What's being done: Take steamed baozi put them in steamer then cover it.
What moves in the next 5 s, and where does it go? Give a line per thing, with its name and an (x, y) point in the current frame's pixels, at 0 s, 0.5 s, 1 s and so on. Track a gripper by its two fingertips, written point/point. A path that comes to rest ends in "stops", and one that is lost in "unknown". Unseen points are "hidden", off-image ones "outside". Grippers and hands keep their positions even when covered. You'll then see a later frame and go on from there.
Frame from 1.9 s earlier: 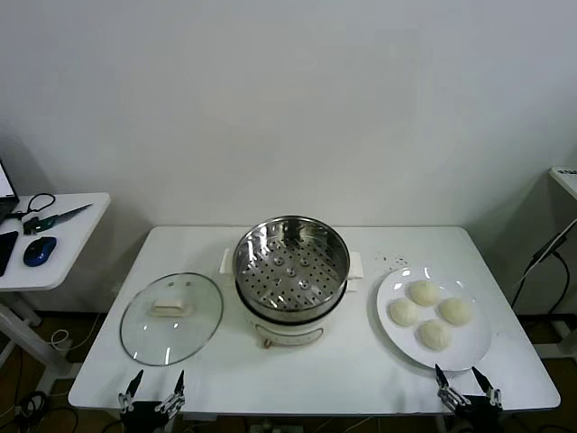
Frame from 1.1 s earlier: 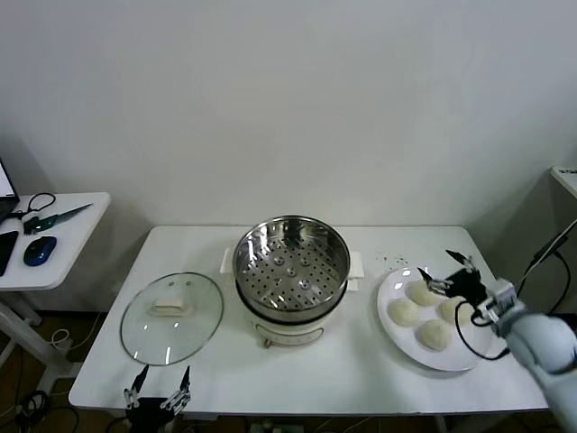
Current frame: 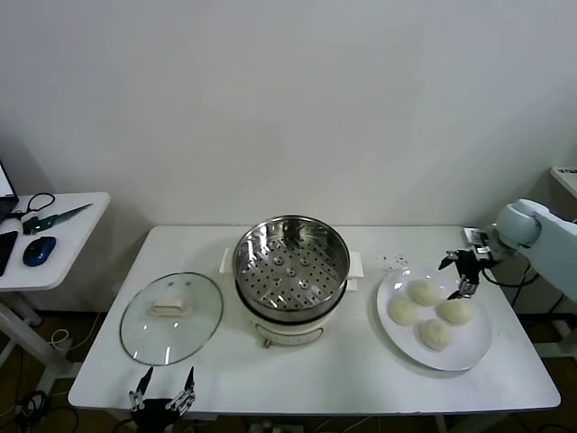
white baozi: (424, 292) (424, 292) (422, 289) (410, 271) (352, 247) (312, 234) (298, 241) (292, 244) stops
robot's right gripper: (439, 273)/(446, 303) (426, 278)/(432, 306) (425, 281)/(429, 303) (401, 230)/(412, 253) (321, 216)/(346, 231) (290, 237)/(315, 243) (284, 240)/(308, 246) (281, 231)/(312, 240) (370, 215)/(395, 241) (413, 270)/(425, 302) (411, 293)/(419, 325)

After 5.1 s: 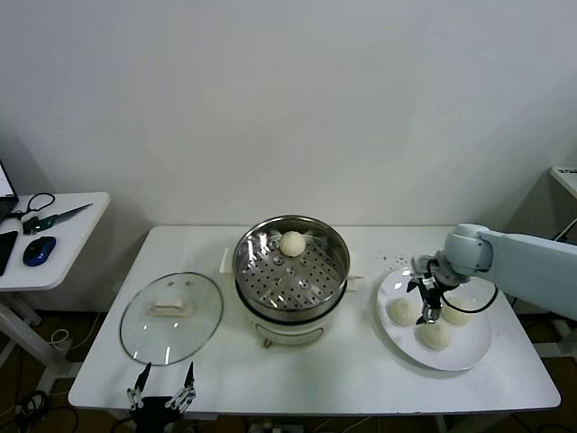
white baozi: (404, 312) (403, 311) (404, 309) (392, 263) (339, 235) (283, 248) (265, 265) stops
robot's right gripper: (410, 295)/(417, 327) (404, 294)/(409, 324) (405, 296)/(409, 321) (394, 245)/(401, 271) (323, 214)/(329, 243) (277, 239)/(281, 266) (264, 250)/(267, 278) (294, 234)/(302, 265) (396, 256)/(408, 289) (428, 301)/(439, 334) (432, 315)/(442, 348)

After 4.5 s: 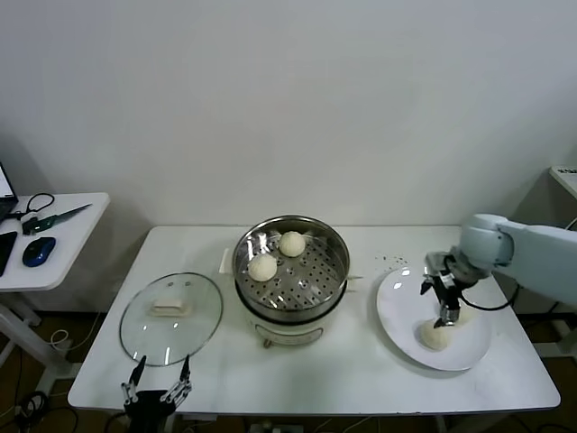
white baozi: (435, 335) (433, 329) (431, 324) (405, 303) (343, 259) (307, 278) (292, 293) stops
robot's right gripper: (428, 301)/(439, 334) (432, 315)/(442, 348) (432, 320)/(440, 347) (405, 266)/(419, 291) (324, 242)/(351, 259) (290, 279)/(319, 286) (276, 293)/(307, 298) (290, 264)/(325, 273) (391, 235)/(417, 262) (455, 274)/(470, 306) (462, 289)/(473, 321)

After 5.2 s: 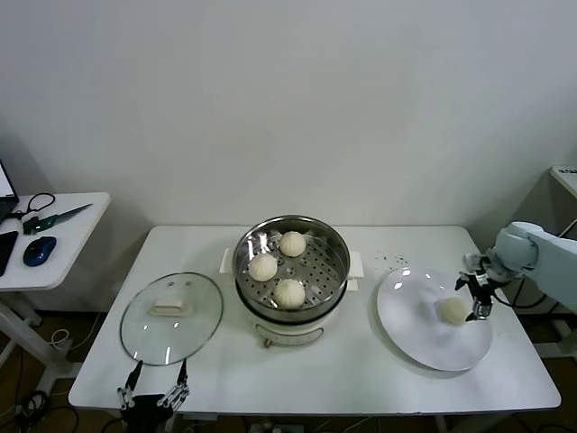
white baozi: (456, 311) (445, 291) (434, 271) (376, 244) (327, 251) (318, 264) stops
robot's left gripper: (143, 360)/(185, 357) (144, 360)/(186, 357) (146, 356)/(189, 354) (149, 351)/(192, 350) (145, 348)/(187, 346) (145, 348)/(187, 346) (145, 347)/(188, 346) (148, 335)/(190, 334) (148, 307)/(189, 307) (138, 290)/(180, 292) (128, 289)/(173, 291)
robot's right gripper: (459, 292)/(469, 323) (457, 298)/(464, 325) (446, 275)/(454, 301) (367, 224)/(375, 253) (321, 241)/(327, 269) (320, 252)/(326, 278) (316, 246)/(323, 277) (327, 200)/(321, 232) (386, 182)/(363, 208) (441, 228)/(410, 243) (478, 294)/(441, 299)

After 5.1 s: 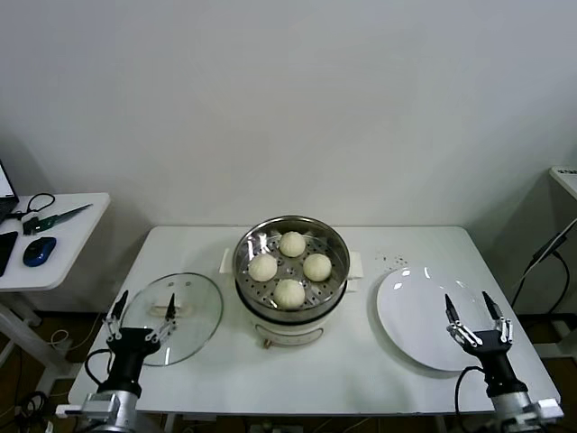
glass lid with white handle: (171, 318) (171, 318) (171, 318) (171, 318) (171, 319) (172, 319) (174, 314) (184, 290) (194, 265) (219, 251) (267, 253)
robot's left gripper: (127, 290)/(172, 293) (117, 289)/(160, 301) (141, 302)/(160, 319) (156, 297)/(165, 314) (157, 286)/(165, 303) (160, 292)/(163, 300) (163, 297)/(164, 299) (140, 270)/(142, 271) (149, 222)/(151, 225) (211, 221)/(212, 223) (272, 227)/(273, 229)
robot's right gripper: (484, 299)/(446, 301) (497, 322)/(458, 316) (493, 336)/(454, 328) (494, 343)/(456, 333) (496, 345)/(457, 335) (496, 345)/(457, 334) (497, 345)/(458, 335) (498, 345)/(459, 335) (493, 344)/(454, 334) (484, 348)/(444, 340) (488, 348)/(447, 340)

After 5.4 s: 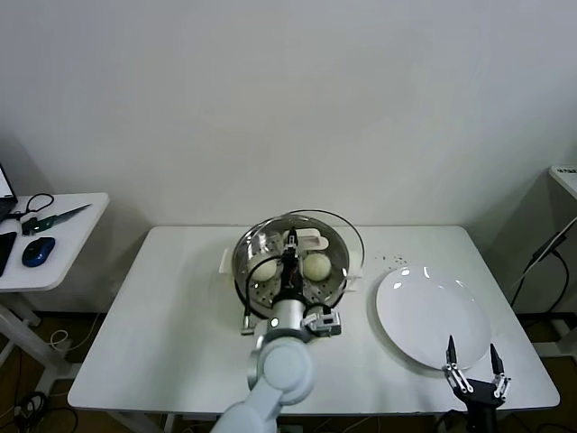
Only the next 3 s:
glass lid with white handle: (306, 255) (300, 258) (295, 260) stops
robot's left gripper: (293, 227)/(293, 230) (287, 233)/(288, 235) (283, 235)/(283, 237) (284, 233)/(285, 238) (281, 231)/(287, 252) (242, 215)/(269, 240) (138, 261)/(182, 267)
robot's right gripper: (489, 350)/(448, 342) (492, 352)/(451, 343) (494, 353)/(453, 344) (494, 352)/(452, 344) (491, 350)/(449, 342) (483, 352)/(443, 345) (473, 347)/(434, 342)

